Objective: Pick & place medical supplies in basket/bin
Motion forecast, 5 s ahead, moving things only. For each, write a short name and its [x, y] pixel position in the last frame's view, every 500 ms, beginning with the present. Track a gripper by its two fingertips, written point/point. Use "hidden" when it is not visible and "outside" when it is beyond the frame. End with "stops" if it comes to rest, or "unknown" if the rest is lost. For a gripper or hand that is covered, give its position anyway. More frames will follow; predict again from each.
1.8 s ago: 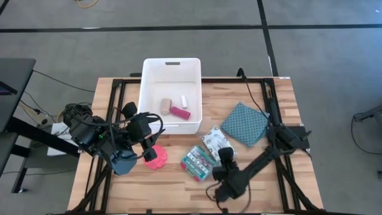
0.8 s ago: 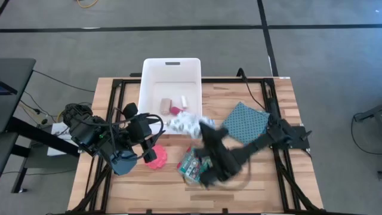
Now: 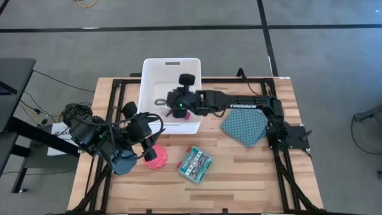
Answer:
teal box with red latches: [195, 164] [195, 164] [195, 164] [195, 164] [195, 164] [195, 164] [195, 164] [195, 165] [195, 167] [192, 171] [191, 172]
robot's left gripper: [161, 118]/[165, 128] [161, 118]/[165, 128] [161, 119]/[165, 129] [161, 123]/[165, 133] [168, 139]/[172, 149] [167, 144]/[170, 152] [181, 153]/[184, 160] [182, 151]/[185, 157] [183, 151]/[186, 157] [188, 158]/[188, 158] [187, 160]/[187, 160]
robot's right gripper: [175, 89]/[175, 89] [181, 74]/[181, 74] [181, 77]/[183, 74] [181, 80]/[184, 74] [196, 94]/[198, 86] [208, 106]/[211, 99] [210, 111]/[211, 105] [211, 114]/[213, 108] stops

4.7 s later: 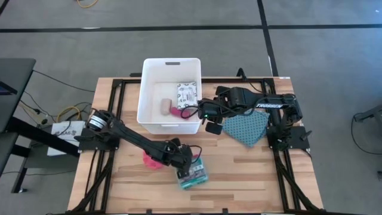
teal box with red latches: [191, 172] [190, 173] [187, 167] [183, 161] [180, 155] [177, 154] [177, 154] [179, 156] [189, 164] [209, 182] [208, 182]
round pink pill organizer: [155, 156] [155, 156] [152, 155] [149, 153] [146, 151] stops
robot's left gripper: [187, 159]/[187, 159] [187, 159]/[187, 159] [187, 159]/[187, 159] [184, 153]/[184, 153] [178, 153]/[178, 153] [168, 150]/[169, 153] [158, 150]/[158, 150] [159, 148]/[159, 148] [159, 148]/[159, 148] [181, 148]/[182, 150] [190, 178]/[189, 181]
robot's right gripper: [212, 114]/[213, 109] [212, 114]/[213, 109] [212, 115]/[213, 109] [212, 120]/[213, 114] [212, 130]/[213, 124] [207, 150]/[207, 140] [182, 158]/[182, 156] [175, 155]/[175, 155] [189, 167]/[189, 167] [207, 183]/[207, 183] [214, 193]/[214, 193]

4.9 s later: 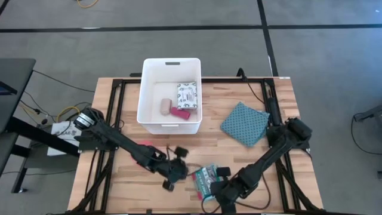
teal box with red latches: [208, 183] [205, 178] [204, 176] [204, 176] [204, 176] [204, 175] [204, 173] [201, 168] [199, 166] [197, 163] [192, 146]
robot's left gripper: [188, 170]/[187, 173] [191, 182]/[189, 185] [194, 182]/[190, 186] [195, 183]/[191, 186] [195, 181]/[191, 184] [193, 177]/[190, 180] [192, 172]/[188, 174] [189, 171]/[185, 172] [185, 171]/[181, 173] [187, 171]/[187, 171] [183, 165]/[183, 165]
robot's right gripper: [216, 193]/[216, 193] [212, 187]/[212, 187] [212, 187]/[212, 187] [213, 186]/[213, 186] [210, 184]/[210, 184] [210, 184]/[210, 184] [209, 182]/[209, 182] [200, 176]/[200, 176] [209, 164]/[209, 164] [212, 163]/[212, 163] [219, 173]/[219, 173]

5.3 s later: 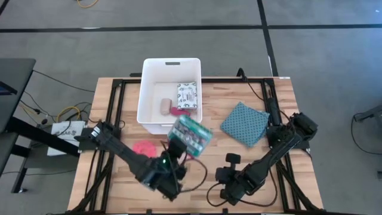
teal box with red latches: [190, 136] [182, 92] [176, 89] [174, 91] [175, 92] [176, 93] [174, 94] [173, 95] [172, 95] [171, 94] [174, 92]
robot's left gripper: [182, 146]/[182, 146] [181, 103]/[181, 103] [174, 100]/[174, 100] [173, 103]/[173, 106] [178, 104]/[179, 109] [176, 103]/[177, 109] [174, 104]/[175, 108] [171, 103]/[173, 108] [171, 105]/[171, 109] [169, 102]/[169, 104] [170, 95]/[170, 101]

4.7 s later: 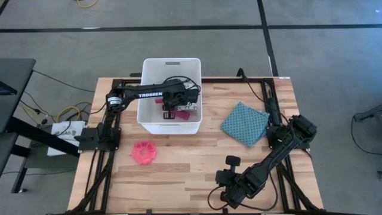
teal box with red latches: [170, 93] [176, 91] [177, 91] [175, 101] [172, 111] [171, 115] stops
round pink pill organizer: [144, 152] [144, 152] [144, 152] [144, 152] [144, 152] [144, 152] [144, 152] [144, 152] [142, 150] [146, 156] [154, 169]
robot's left gripper: [165, 101]/[165, 105] [174, 97]/[174, 103] [175, 98]/[174, 104] [175, 93]/[174, 98] [170, 90]/[170, 95] [150, 135]/[150, 141] [140, 164]/[142, 171] [144, 157]/[144, 166] [144, 155]/[143, 163] [143, 157]/[143, 165] [156, 176]/[156, 186]
robot's right gripper: [219, 177]/[219, 177] [219, 177]/[219, 177] [215, 157]/[215, 157] [216, 111]/[216, 111] [212, 114]/[212, 114] [212, 133]/[212, 133] [210, 153]/[210, 153] [212, 159]/[212, 159] stops

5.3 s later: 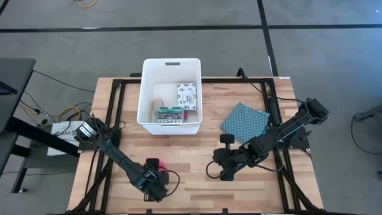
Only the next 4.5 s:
round pink pill organizer: [154, 170] [159, 168] [160, 167] [160, 166] [159, 165] [158, 163] [158, 163] [165, 168] [175, 147] [178, 102]
robot's left gripper: [156, 176]/[156, 185] [162, 174]/[162, 183] [164, 175]/[164, 184] [165, 171]/[164, 181] [163, 170]/[165, 179] [161, 167]/[163, 176] [158, 167]/[160, 176] [164, 172]/[166, 179] [181, 162]/[185, 171] [177, 98]/[183, 105]

